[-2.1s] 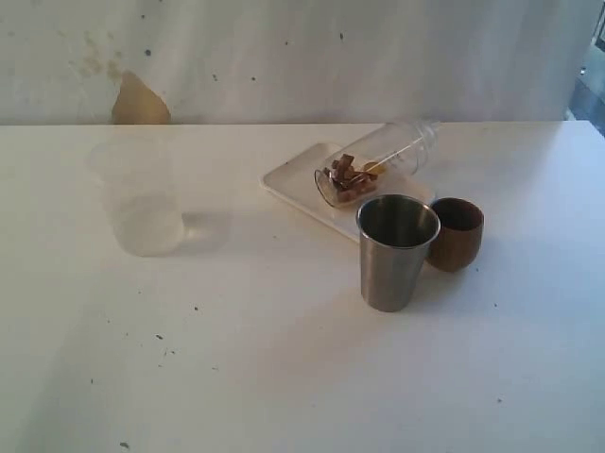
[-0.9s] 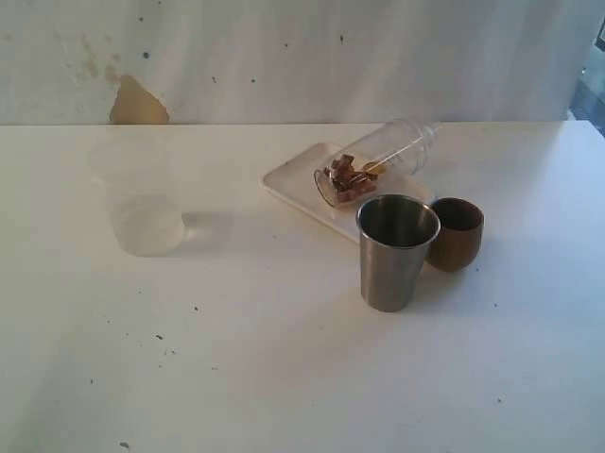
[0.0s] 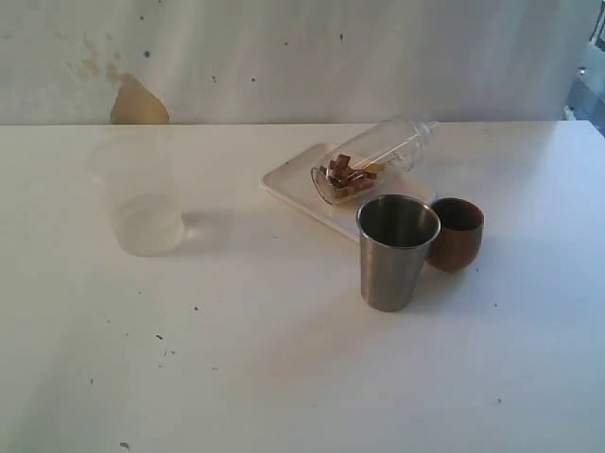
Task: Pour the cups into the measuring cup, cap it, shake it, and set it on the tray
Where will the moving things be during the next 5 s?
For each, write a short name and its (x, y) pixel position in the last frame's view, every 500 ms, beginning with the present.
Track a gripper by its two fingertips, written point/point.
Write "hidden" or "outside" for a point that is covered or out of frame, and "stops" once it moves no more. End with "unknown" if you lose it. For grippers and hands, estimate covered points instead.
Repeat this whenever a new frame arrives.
clear cocktail shaker with brown pieces and coins: (372, 160) (375, 163) (374, 162) (372, 160) (375, 162) (373, 161) (374, 161) (365, 155) (362, 154) (358, 153) (357, 150)
robot's right gripper: outside outside (467, 58)/(523, 106) (406, 121)/(457, 149) (383, 113)/(440, 153) (356, 125)/(410, 166) (359, 144)/(407, 186) (363, 139)/(392, 168) (351, 114)/(389, 145) (325, 138)/(372, 177) (337, 136)/(380, 177)

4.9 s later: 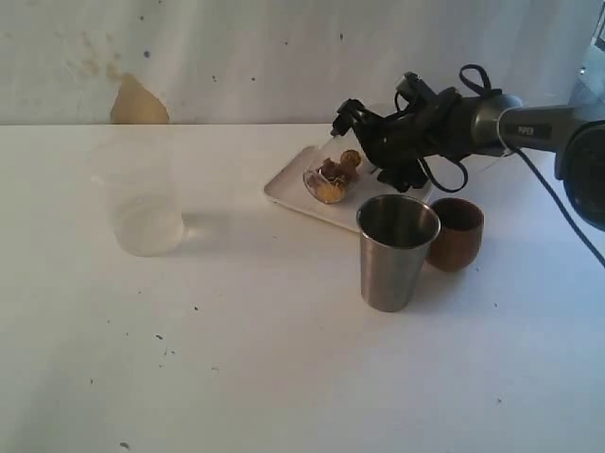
clear cocktail shaker with brown pieces and coins: (356, 152) (358, 145) (361, 116) (326, 103) (337, 129) (346, 141) stops
robot's right gripper: (337, 134)/(380, 175) (340, 139)/(378, 176) (334, 94)/(380, 119) (288, 91)/(345, 90) (312, 126)/(369, 120) (317, 137)/(374, 131) (312, 127)/(380, 119) (311, 81)/(384, 75) outside outside outside

